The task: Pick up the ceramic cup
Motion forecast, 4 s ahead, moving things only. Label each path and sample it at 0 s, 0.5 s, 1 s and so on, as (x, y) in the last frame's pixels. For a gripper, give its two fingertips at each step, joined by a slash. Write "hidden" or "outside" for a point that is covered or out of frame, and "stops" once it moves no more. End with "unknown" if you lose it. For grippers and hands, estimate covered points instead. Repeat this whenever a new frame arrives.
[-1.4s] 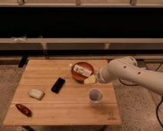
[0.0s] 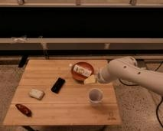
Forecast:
white cup: (96, 97) (96, 97) (96, 97) (96, 97) (96, 97) (96, 97) (96, 96) (95, 93) (93, 88)
robot's right gripper: (86, 83)/(102, 80) (86, 83)/(102, 80) (86, 83)/(104, 81) (93, 89)/(111, 85) (98, 93)/(116, 91) (96, 97)/(112, 96) (99, 99)/(104, 99) (101, 94)/(102, 94) (97, 89)/(98, 89)

